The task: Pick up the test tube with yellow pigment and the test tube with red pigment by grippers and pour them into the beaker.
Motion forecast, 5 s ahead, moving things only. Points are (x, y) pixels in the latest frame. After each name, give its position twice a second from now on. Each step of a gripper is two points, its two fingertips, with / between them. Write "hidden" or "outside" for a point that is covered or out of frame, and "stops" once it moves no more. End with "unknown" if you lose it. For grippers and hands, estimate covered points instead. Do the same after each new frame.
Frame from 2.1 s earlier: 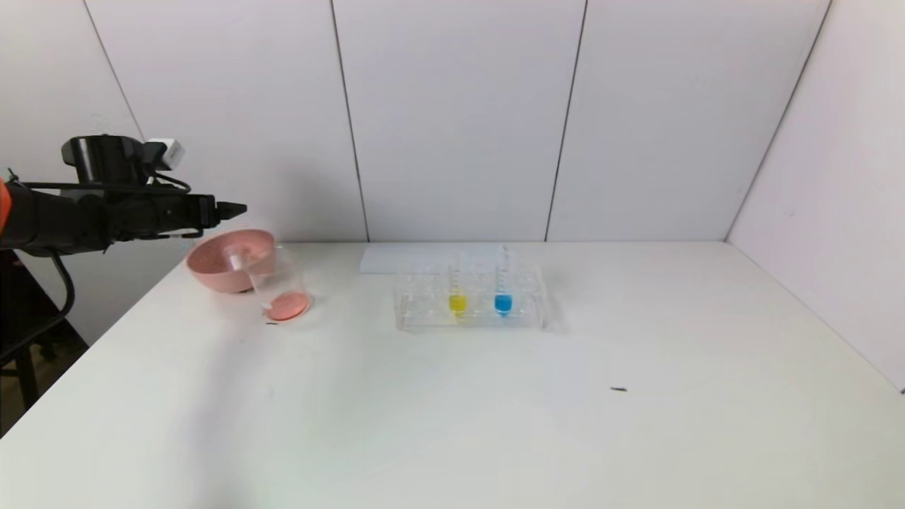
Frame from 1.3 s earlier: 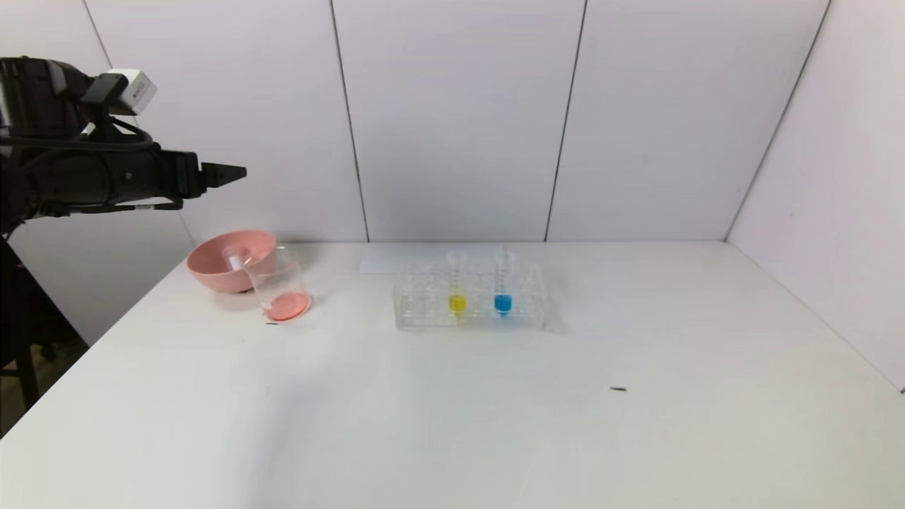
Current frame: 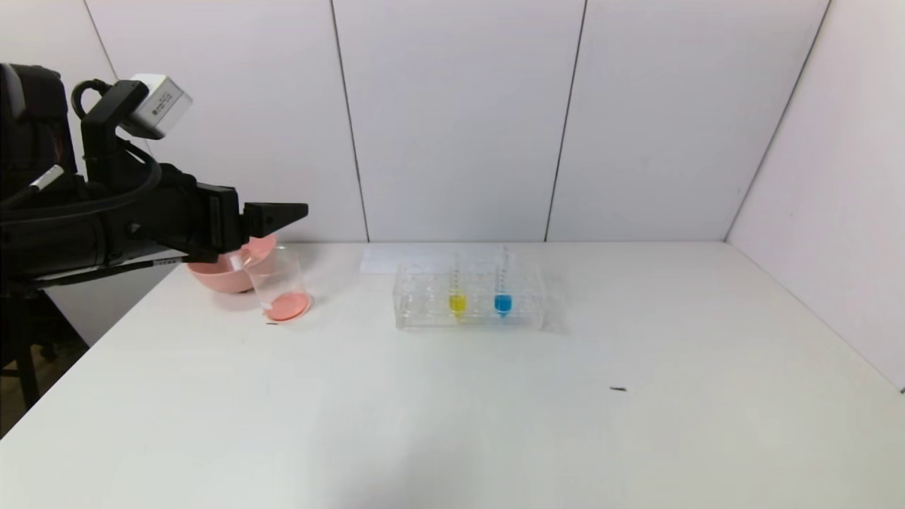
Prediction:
robot's left gripper: (235, 196)/(301, 209) (274, 218)/(338, 235) (318, 228)/(379, 248) (360, 237)/(417, 258) (381, 245)/(435, 265) (399, 250)/(452, 269) (416, 257)/(468, 276) (428, 258)/(480, 277) stops

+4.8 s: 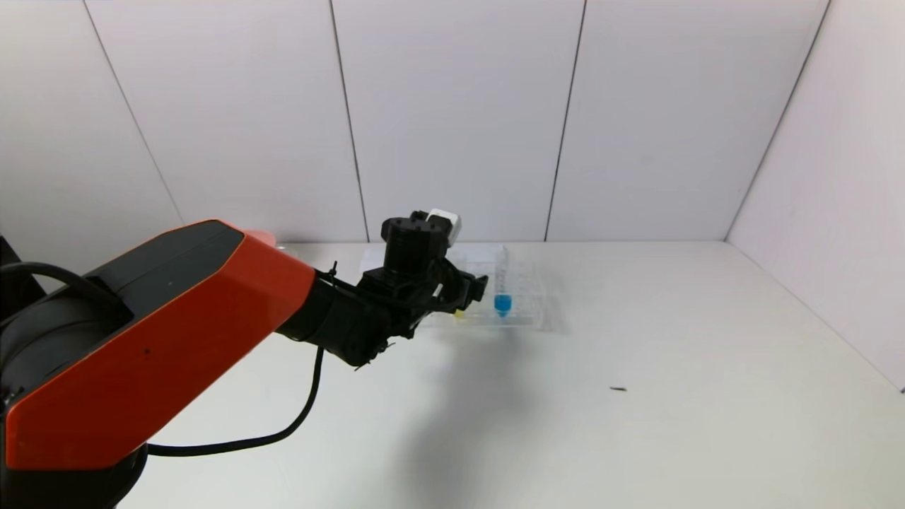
test tube with yellow pigment: (457, 286) (457, 286) (456, 283) (455, 280) (450, 270) (442, 258) (428, 242) (378, 216) (323, 189) (271, 180) (240, 181)
robot's left gripper: (432, 261)/(483, 278) (442, 264)/(472, 274) (450, 266)/(463, 270) (448, 259)/(461, 263) (444, 247)/(457, 252) (441, 231)/(455, 236) (428, 216)/(444, 220) (371, 184)/(388, 188) (310, 172)/(327, 175) (259, 166)/(276, 168) (229, 168)/(246, 170)

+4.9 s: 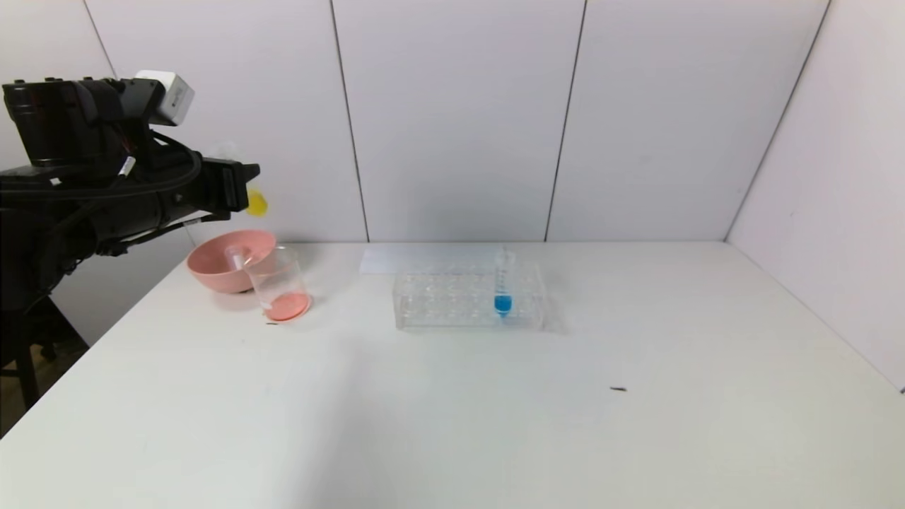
test tube with yellow pigment: (242, 180) (226, 189) (220, 199) (215, 211) (211, 220) (208, 226) (204, 231) (199, 235) (201, 239) stops
robot's left gripper: (232, 167)/(249, 169) (217, 177)/(234, 178) (213, 188)/(230, 189) (205, 200)/(221, 200) (199, 208)/(215, 208) (200, 216)/(216, 216) (200, 220)/(215, 221) (197, 222)/(212, 224) (195, 228)/(210, 231) (199, 229)/(213, 233) (201, 234)/(215, 238)

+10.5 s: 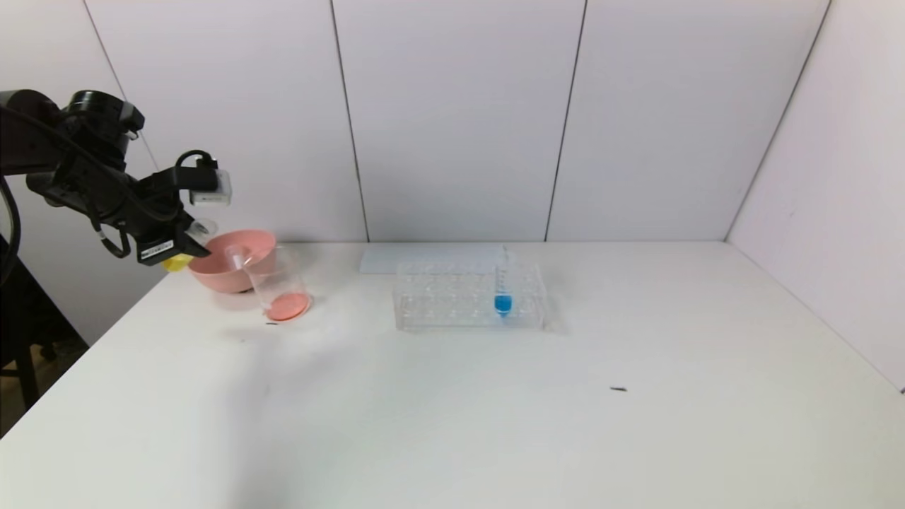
test tube with yellow pigment: (188, 246) (192, 245) (195, 245) (199, 242) (201, 242) (203, 240) (204, 239) stops
robot's left gripper: (204, 237)/(206, 250) (210, 237)/(211, 250) (213, 236)/(214, 250) (217, 234)/(217, 248) stops

